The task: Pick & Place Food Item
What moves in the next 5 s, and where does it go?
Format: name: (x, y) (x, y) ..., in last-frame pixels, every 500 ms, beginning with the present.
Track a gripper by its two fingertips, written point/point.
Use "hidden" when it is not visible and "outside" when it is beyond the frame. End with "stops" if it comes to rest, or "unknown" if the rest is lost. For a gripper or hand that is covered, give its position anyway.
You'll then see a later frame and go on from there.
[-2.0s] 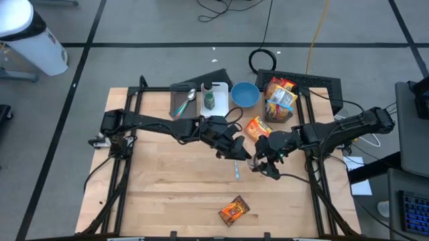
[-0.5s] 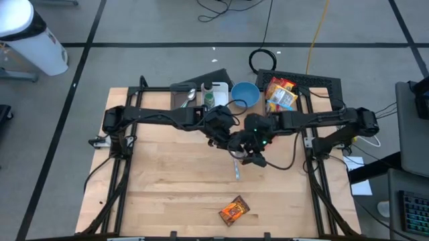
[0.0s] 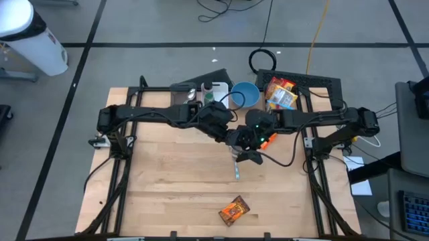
small clear spice shaker: (237, 149) (236, 148) (235, 153) (234, 149) (234, 140) stops
robot's left gripper: (237, 142)/(242, 144) (232, 124)/(237, 128) (228, 120)/(234, 125) (227, 110)/(232, 115) (237, 117)/(238, 126) (242, 129)/(244, 138) (239, 135)/(241, 144) (236, 138)/(238, 146) (236, 142)/(236, 145) (237, 138)/(238, 145) (236, 137)/(238, 148)
robot's right gripper: (236, 161)/(234, 155) (235, 157)/(234, 150) (234, 163)/(232, 156) (234, 161)/(231, 153) (231, 149)/(229, 141) stops

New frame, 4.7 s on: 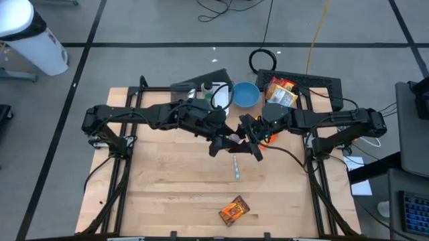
small clear spice shaker: (233, 141) (232, 140) (232, 140) (232, 139) (232, 138) (232, 135) (227, 130) (222, 124) (216, 118) (211, 113) (206, 108)
robot's left gripper: (236, 138)/(238, 147) (236, 136)/(238, 146) (236, 135)/(238, 142) (237, 132)/(239, 140) (239, 131)/(240, 139) (239, 130)/(240, 138) (238, 131)/(240, 139) (233, 125)/(235, 133) (224, 110)/(226, 117) (215, 100)/(216, 106) (206, 98)/(209, 103)
robot's right gripper: (229, 150)/(227, 142) (229, 148)/(227, 141) (229, 148)/(227, 141) (229, 149)/(227, 140) (229, 148)/(226, 140) (230, 145)/(227, 136) (233, 143)/(229, 134) (241, 134)/(237, 124) (252, 122)/(252, 111) (251, 114)/(253, 106) (248, 110)/(250, 105)

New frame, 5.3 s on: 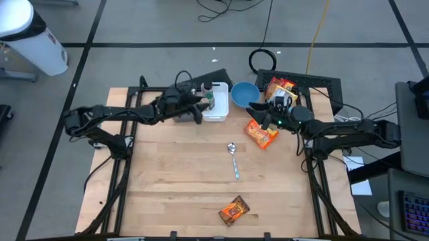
small clear spice shaker: (203, 104) (212, 106) (219, 109) (221, 110) stops
robot's left gripper: (206, 98)/(210, 104) (212, 99)/(218, 103) (224, 100)/(230, 104) (221, 103)/(227, 107) (225, 101)/(231, 106) (221, 100)/(227, 104) (221, 103)/(227, 107) (221, 104)/(227, 107) (221, 104)/(227, 107) (221, 103)/(229, 108) (227, 98)/(233, 103)
robot's right gripper: (246, 108)/(248, 104) (247, 113)/(248, 107) (248, 118)/(249, 112) stops

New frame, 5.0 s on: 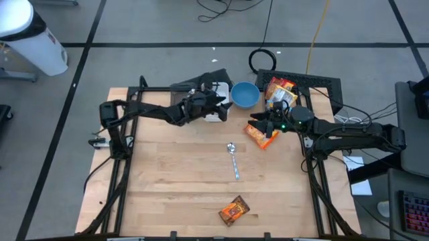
robot's left gripper: (227, 98)/(233, 103) (224, 84)/(229, 89) (212, 94)/(213, 103) (208, 93)/(208, 102) (208, 94)/(208, 103) (208, 94)/(208, 103) (208, 94)/(208, 103) (208, 94)/(208, 103) (207, 88)/(207, 95) (208, 118)/(211, 124) (222, 143)/(225, 148)
robot's right gripper: (248, 121)/(250, 116) (249, 116)/(250, 110) (250, 113)/(251, 107) (250, 111)/(253, 105) (250, 111)/(252, 106) (249, 121)/(249, 114) (250, 129)/(248, 122) (250, 136)/(248, 128) (248, 124)/(249, 119) (248, 120)/(250, 115) (252, 115)/(252, 109)

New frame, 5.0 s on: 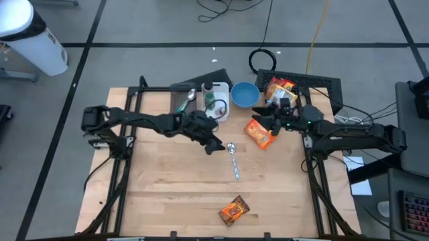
spoon with light blue handle: (234, 161) (234, 161) (234, 161) (234, 161) (236, 164) (236, 165) (236, 165) (235, 167) (228, 162) (219, 145) (216, 134)
robot's left gripper: (222, 143)/(225, 148) (225, 141)/(230, 146) (225, 138)/(230, 142) (225, 138)/(230, 143) (231, 146)/(235, 151) (227, 148)/(231, 154) (225, 149)/(228, 155) (225, 155)/(226, 155) (221, 151)/(221, 151) (205, 125)/(205, 125) (204, 119)/(204, 119)
robot's right gripper: (252, 115)/(252, 109) (266, 116)/(265, 109) (265, 121)/(265, 114) (265, 121)/(265, 114) (265, 122)/(265, 115) (265, 122)/(264, 115) (264, 122)/(264, 115) (264, 122)/(264, 115) (264, 123)/(264, 115) (260, 129)/(260, 122) (239, 140)/(238, 134)

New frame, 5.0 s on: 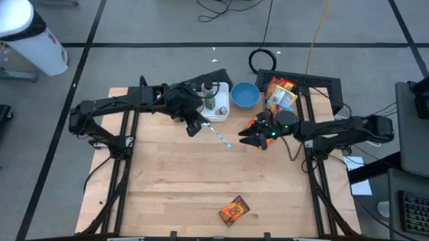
spoon with light blue handle: (216, 134) (222, 131) (225, 131) (226, 133) (226, 133) (233, 121) (244, 106) stops
robot's left gripper: (204, 119)/(204, 119) (215, 118)/(215, 118) (219, 116)/(219, 116) (218, 115)/(218, 115) (218, 111)/(219, 115) (215, 96)/(220, 105) (228, 99)/(231, 108) (247, 107)/(250, 113) (248, 109)/(250, 115) (247, 109)/(249, 114) (248, 113)/(248, 114)
robot's right gripper: (239, 140)/(238, 134) (228, 142)/(228, 136) (227, 143)/(227, 138) (228, 142)/(227, 142) (228, 143)/(228, 142) (230, 138)/(229, 138) (240, 117)/(240, 116) stops

